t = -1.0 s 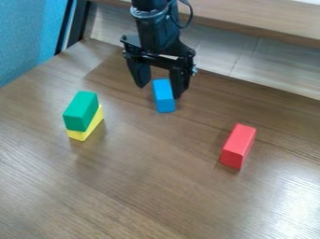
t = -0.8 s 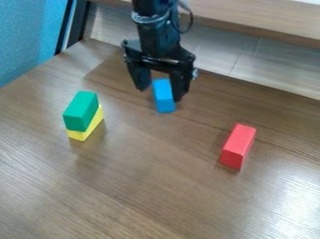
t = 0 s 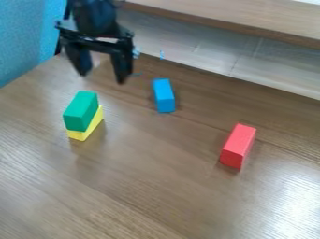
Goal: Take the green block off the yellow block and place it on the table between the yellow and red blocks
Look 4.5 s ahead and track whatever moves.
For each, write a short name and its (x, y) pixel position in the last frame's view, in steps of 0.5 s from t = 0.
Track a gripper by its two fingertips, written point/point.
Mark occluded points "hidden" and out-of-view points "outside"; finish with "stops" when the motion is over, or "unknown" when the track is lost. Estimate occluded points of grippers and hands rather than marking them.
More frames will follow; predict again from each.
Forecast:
green block: (81, 111) (81, 111) (81, 111) (80, 111) (81, 107) (100, 117) (127, 140) (149, 161) (149, 171) (149, 178)
black robot gripper: (83, 75)/(121, 84) (53, 87)/(90, 91) (55, 99)/(91, 100) (56, 113)/(91, 114) (62, 120)/(92, 123) (85, 131)/(111, 136) (113, 152)/(138, 160) (135, 171)/(159, 182) (133, 179)/(158, 191) (130, 180)/(162, 196)

